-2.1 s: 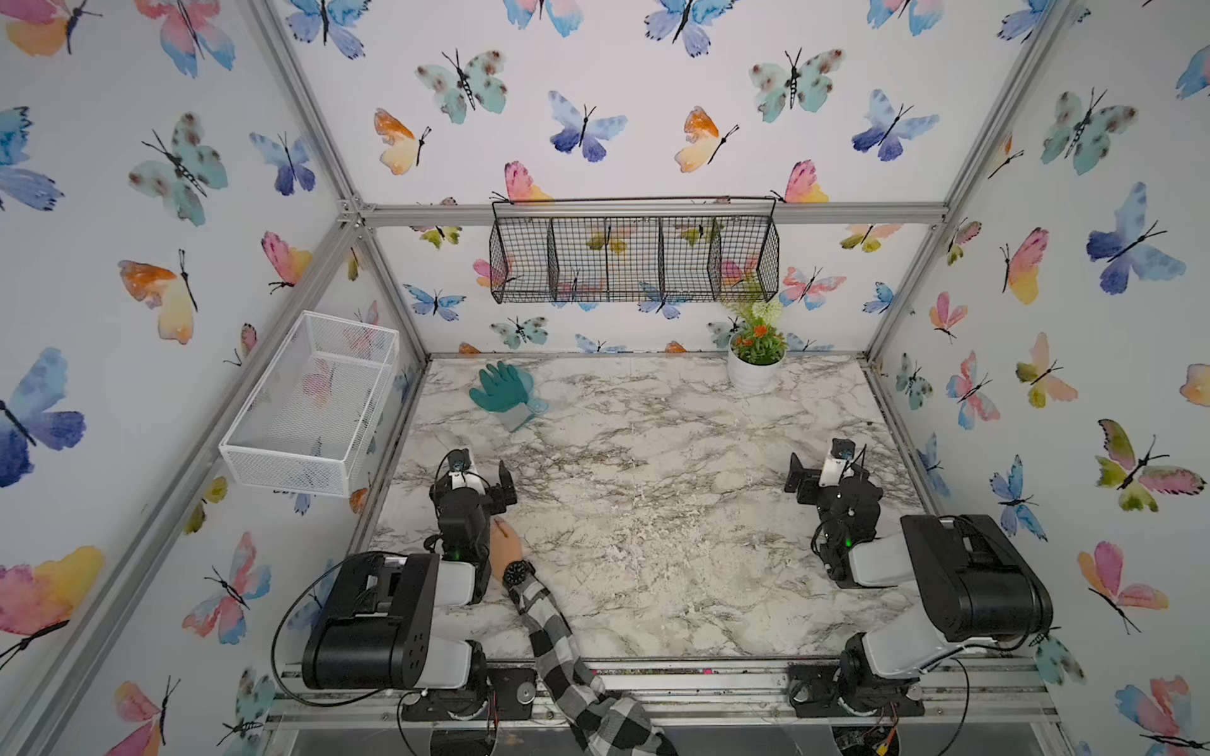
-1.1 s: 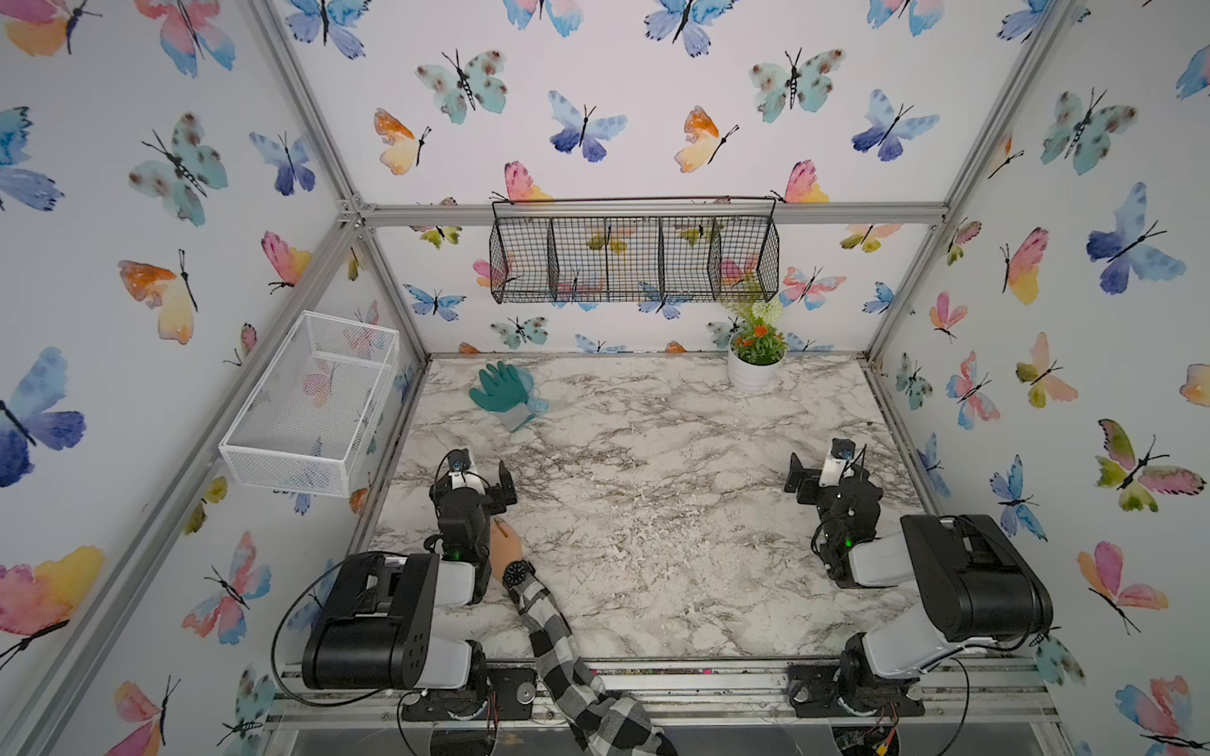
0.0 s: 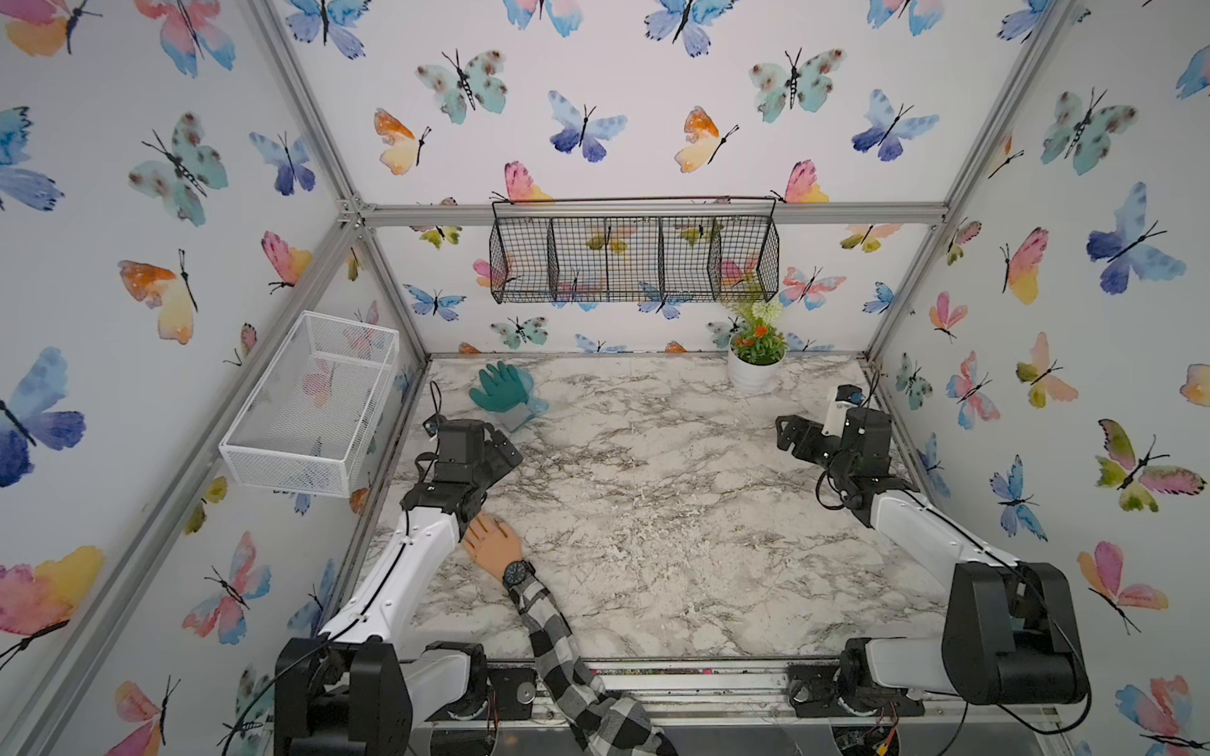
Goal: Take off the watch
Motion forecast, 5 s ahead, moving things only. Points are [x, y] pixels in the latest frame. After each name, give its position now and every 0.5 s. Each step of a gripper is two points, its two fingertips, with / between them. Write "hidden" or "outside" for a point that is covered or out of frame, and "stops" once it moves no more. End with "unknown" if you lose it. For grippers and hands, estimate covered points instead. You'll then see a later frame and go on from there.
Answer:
black wristwatch: [518, 573] [518, 573] hidden hidden hidden hidden hidden hidden [648, 486] [659, 480] [670, 468]
mannequin arm with plaid sleeve: [563, 656] [563, 656] [563, 656] [563, 656] [563, 656] [566, 653] [589, 629] [622, 598] [642, 586] [652, 583] [661, 575]
left gripper: [484, 442]/[520, 455] [514, 512]/[548, 524] [525, 564]/[559, 568] [515, 592]/[554, 576] [517, 601]/[553, 583] [524, 597]/[553, 582] [557, 559]/[588, 552] [617, 514]/[635, 521] [662, 494]/[659, 511] [674, 486]/[670, 503] [683, 476]/[681, 491]
right gripper: [777, 440]/[783, 418] [727, 463]/[720, 442] [701, 451]/[693, 430] [702, 459]/[692, 438] [704, 457]/[695, 436] [705, 455]/[698, 435] [704, 455]/[695, 434] [701, 458]/[689, 437] [706, 471]/[684, 448] [705, 473]/[687, 448] [692, 459]/[693, 435]

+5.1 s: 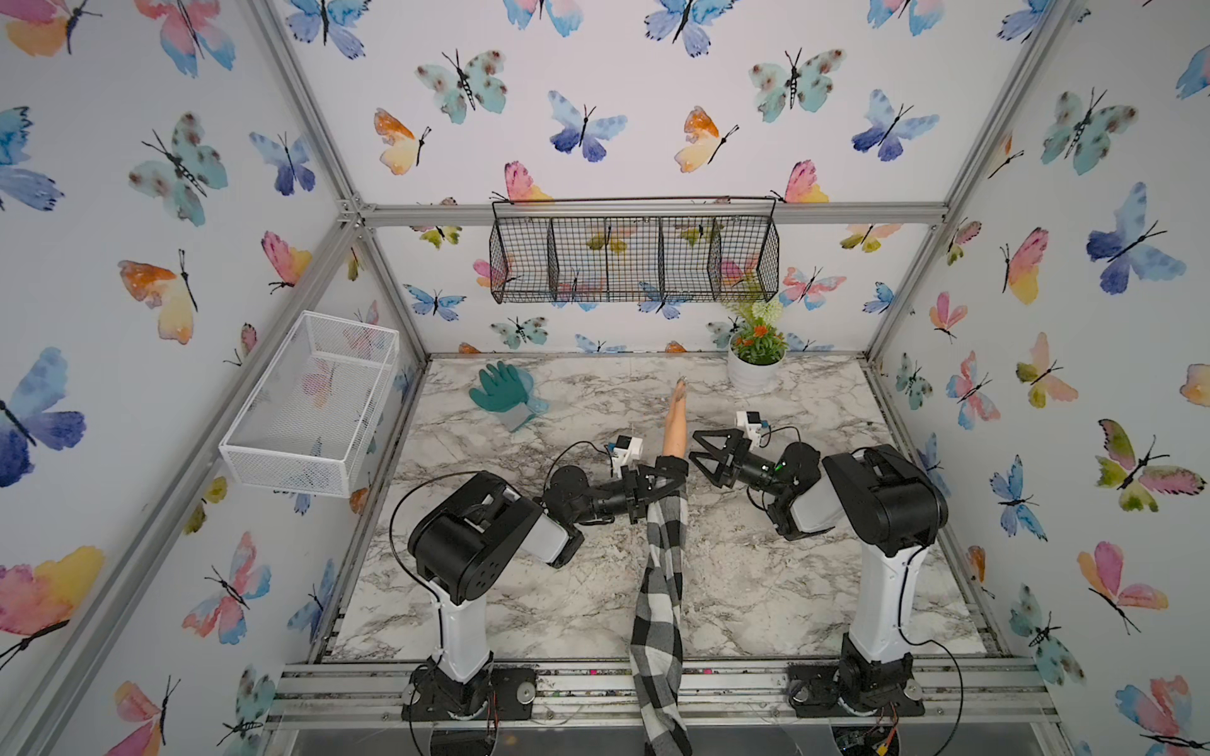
black wristwatch: [671, 467] [675, 463] [673, 461] [677, 463] [676, 462] [677, 464] [678, 468] [677, 478] [668, 490] [659, 503] [659, 511]
mannequin arm with plaid sleeve: [662, 575] [664, 571] [669, 569] [671, 571] [673, 571] [676, 572] [677, 575] [666, 582] [661, 592] [661, 602] [672, 606]
left gripper: [684, 474]/[683, 490] [688, 471]/[684, 486] [686, 469]/[683, 486] [690, 470]/[686, 486] [689, 471]/[685, 487] [691, 472]/[687, 488] [691, 474]/[688, 491] [667, 488]/[658, 519] [635, 487]/[624, 516] [601, 479]/[591, 505] [588, 479]/[578, 503]
right gripper: [690, 457]/[694, 433] [690, 448]/[692, 421] [688, 444]/[688, 416] [690, 446]/[690, 419] [687, 446]/[683, 420] [684, 449]/[676, 424] [683, 452]/[670, 430] [683, 459]/[668, 442] [673, 470]/[654, 458] [663, 482]/[638, 476] [664, 490]/[632, 492]

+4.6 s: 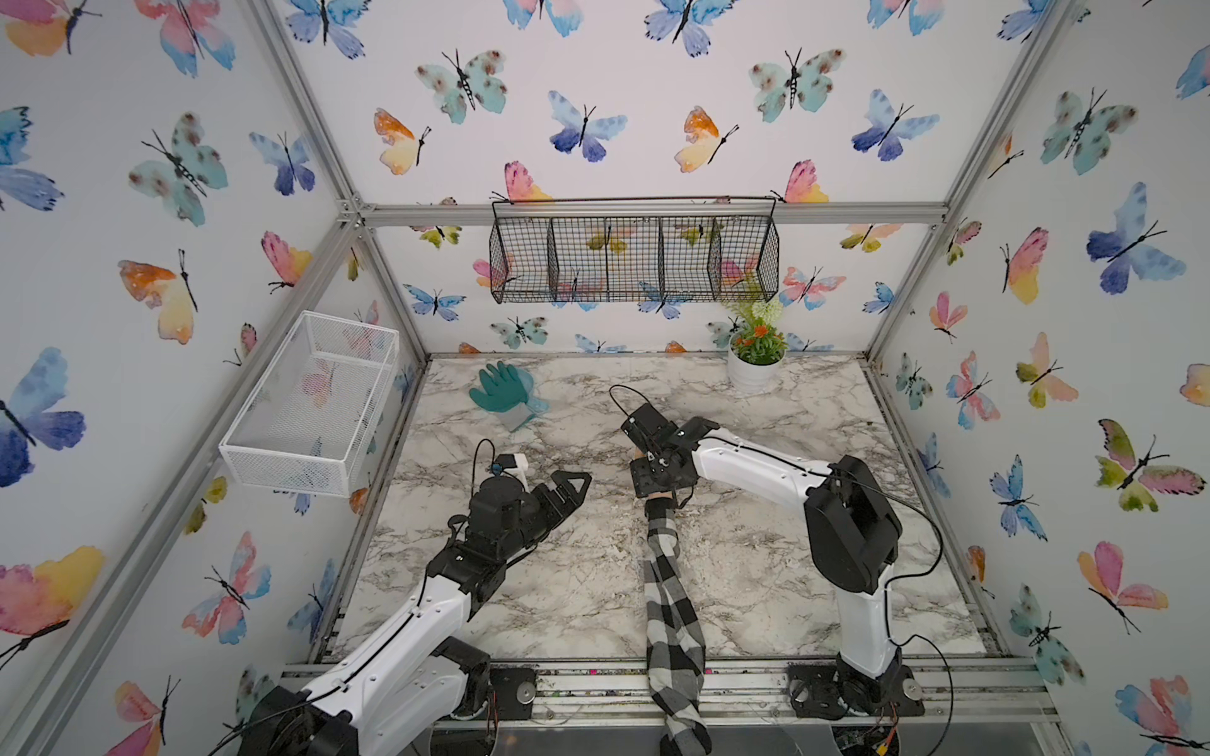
left gripper: [590, 474]/[580, 501] [587, 481]/[577, 504] [597, 479]/[587, 500] [621, 478]/[623, 496] [631, 485]/[636, 502] [637, 493]/[643, 510] [640, 498]/[644, 513] [643, 503]/[646, 516] stops
right gripper: [662, 486]/[635, 484] [665, 492]/[631, 495] [670, 481]/[637, 485] [670, 493]/[648, 493] [669, 500]/[655, 495] [669, 505]/[660, 495] [667, 509]/[656, 502] stops

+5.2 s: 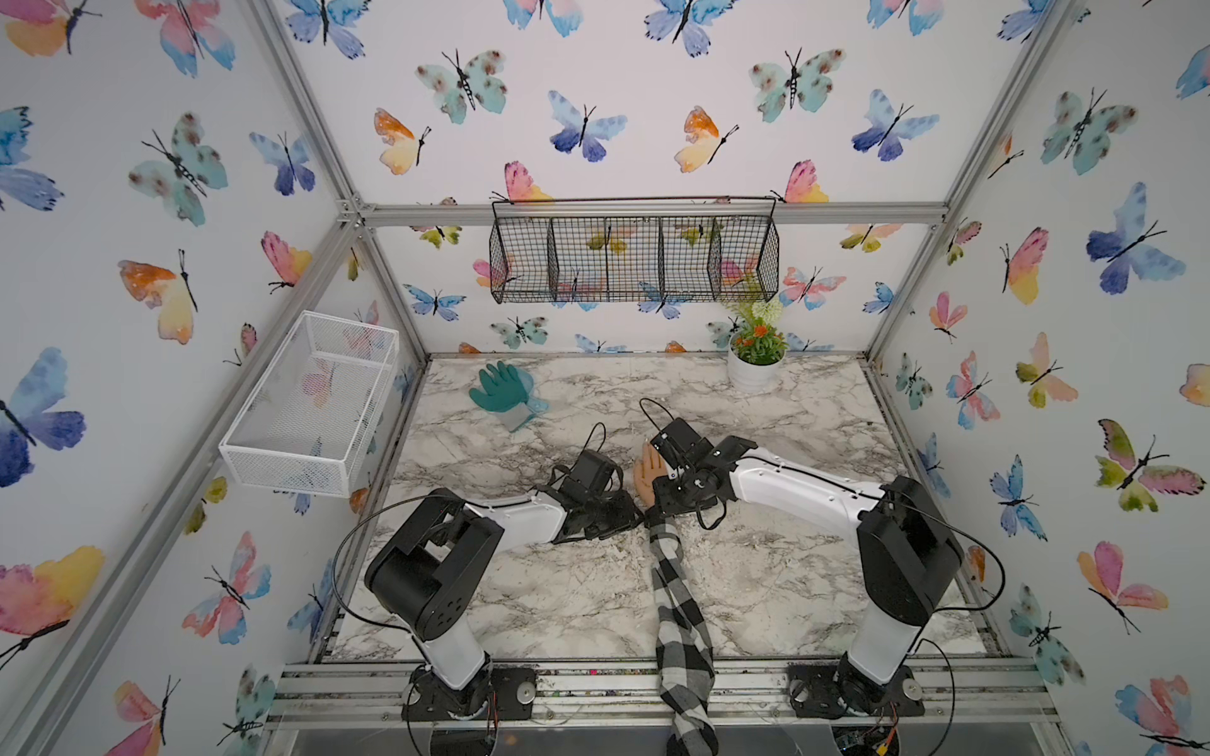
left gripper: [645, 510]/[647, 518] [645, 510]/[647, 518] [643, 508]/[645, 518] [630, 499]/[635, 512] [639, 472]/[643, 488] [622, 468]/[623, 484] [604, 463]/[603, 481] [598, 463]/[596, 481] [599, 466]/[597, 484] [599, 469]/[597, 486] [623, 478]/[622, 495]
right gripper: [667, 512]/[656, 508] [658, 518]/[647, 516] [658, 518]/[647, 516] [660, 520]/[647, 518] [662, 522]/[648, 520] [655, 533]/[641, 532] [648, 545]/[633, 543] [646, 546]/[631, 544] [649, 541]/[634, 538] [652, 535]/[637, 531] [662, 529]/[649, 524]

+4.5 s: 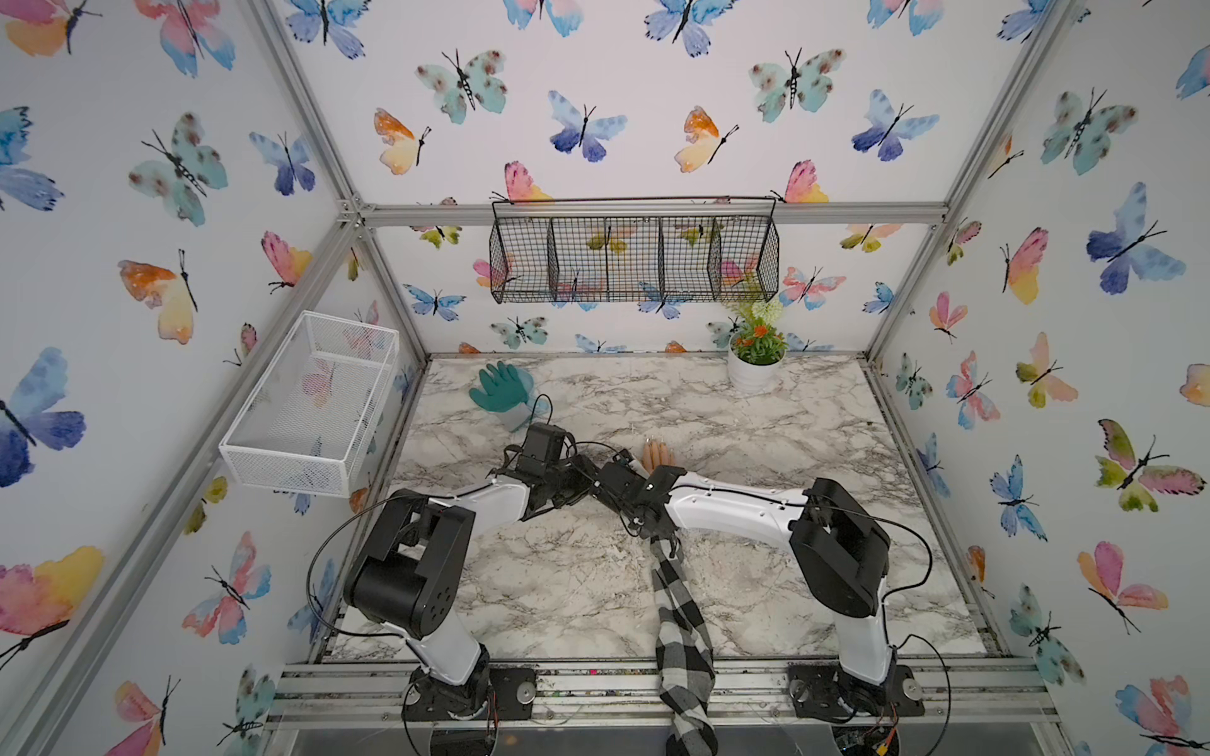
left gripper: [599, 469]/[597, 486] [623, 478]/[622, 495] [646, 486]/[647, 503] [669, 495]/[671, 512] [673, 499]/[674, 514] [676, 502]/[677, 516] [679, 505]/[679, 518] [681, 505]/[681, 518] [675, 502]/[675, 516] [668, 499]/[668, 514] [665, 497]/[665, 512]
right gripper: [652, 535]/[637, 531] [662, 529]/[649, 524] [672, 522]/[661, 517] [683, 516]/[673, 510] [685, 518]/[676, 512] [688, 520]/[680, 513] [692, 523]/[684, 515] [700, 527]/[694, 518] [690, 525]/[684, 516] [681, 523]/[675, 514] [673, 522]/[667, 512]

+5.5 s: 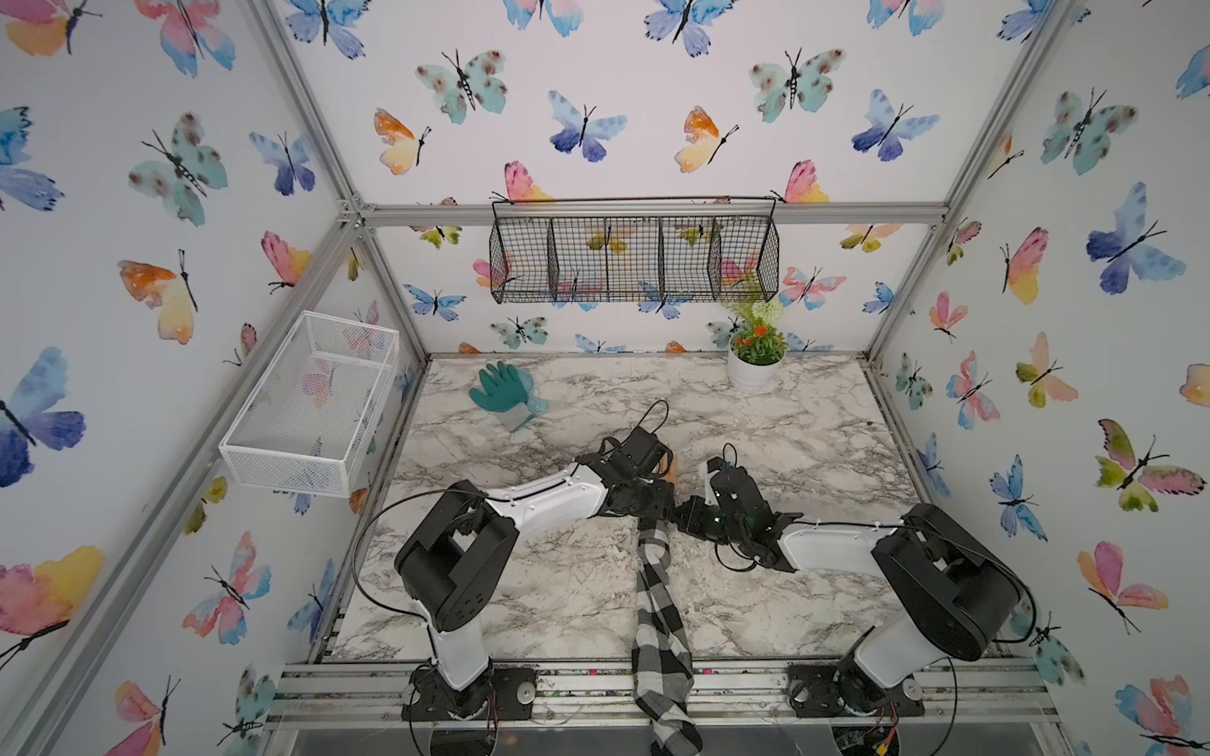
left gripper: [665, 501]/[662, 514] [665, 508]/[660, 520] [662, 508]/[656, 520] [656, 509]/[650, 521] [645, 511]/[640, 523] [637, 512]/[633, 525] [635, 512]/[633, 525] [641, 490]/[638, 506] [656, 502]/[648, 519] [656, 509]/[648, 523] [654, 518]/[645, 529]

